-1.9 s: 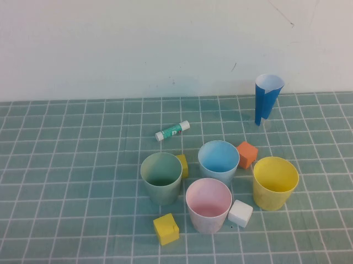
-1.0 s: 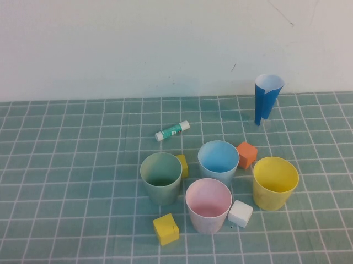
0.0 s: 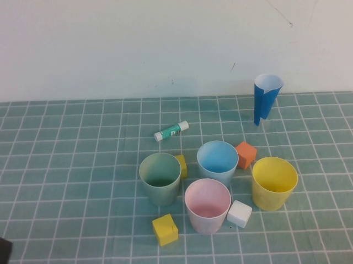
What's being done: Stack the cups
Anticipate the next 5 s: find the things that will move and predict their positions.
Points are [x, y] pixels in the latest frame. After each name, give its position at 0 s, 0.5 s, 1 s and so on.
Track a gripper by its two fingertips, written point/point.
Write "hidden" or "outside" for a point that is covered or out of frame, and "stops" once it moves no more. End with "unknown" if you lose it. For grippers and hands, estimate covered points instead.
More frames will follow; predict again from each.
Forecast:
green cup: [161, 179] [161, 179] [161, 179] [161, 179] [160, 175] [154, 153] [169, 162] [190, 178] [208, 195] [209, 199] [209, 199]
robot's left gripper: outside [17, 230]/[17, 230] [80, 167]/[80, 167] [117, 150]/[137, 157] [137, 163]/[157, 168] [140, 155]/[141, 155] [169, 137]/[170, 137] [196, 173]/[196, 173] [192, 173]/[195, 176] [176, 143]/[180, 145] [124, 174]/[124, 174]

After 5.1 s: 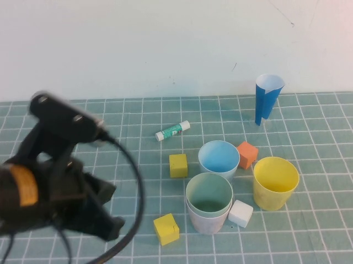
yellow cup: [275, 183] [275, 183] [275, 183] [275, 183] [274, 167] [253, 121] [224, 131] [221, 149] [208, 162] [217, 160] [217, 160]
light blue cup: [218, 164] [218, 164] [218, 164] [218, 164] [218, 164] [218, 164] [218, 164] [218, 164] [210, 167] [217, 165] [217, 165]
robot's left gripper: [112, 190]/[112, 190] [71, 245]/[71, 245] [66, 242]/[66, 242] [62, 248]/[63, 249] [59, 253]/[60, 253] [55, 249]/[55, 249] [51, 245]/[51, 245] [49, 243]/[49, 244] [51, 245]/[51, 245] [54, 248]/[54, 248] [51, 245]/[51, 245]
robot's right gripper: outside outside [314, 147]/[314, 147] [279, 169]/[294, 155] [281, 166]/[282, 165] [260, 74]/[260, 73] [233, 124]/[233, 124] [233, 135]/[243, 126] [227, 157]/[239, 149] [229, 104]/[238, 98] [223, 141]/[236, 131]

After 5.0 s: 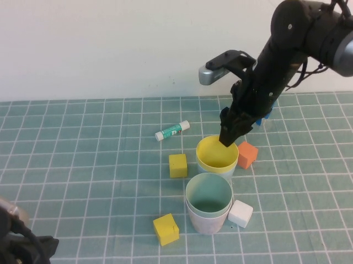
yellow cup: [217, 160] [221, 161] [223, 162] [224, 162] [224, 163] [213, 186] [211, 186] stops
light blue cup: [217, 165] [220, 166] [222, 167] [221, 170] [220, 172] [212, 193] stops
robot's left gripper: [51, 245]/[51, 245] [46, 240]/[46, 240] [46, 247]/[46, 247] [50, 242]/[50, 242] [51, 242]/[51, 242] [52, 242]/[52, 242] [37, 244]/[37, 244] [1, 263]/[1, 263] outside outside outside
robot's right gripper: [223, 141]/[236, 131] [222, 154]/[234, 143] [229, 130]/[230, 129] [236, 125]/[237, 124] [228, 154]/[229, 152] [223, 166]/[227, 159] [237, 119]/[241, 111] [273, 205]/[274, 202] [284, 237]/[285, 234] [305, 197]/[306, 195] outside

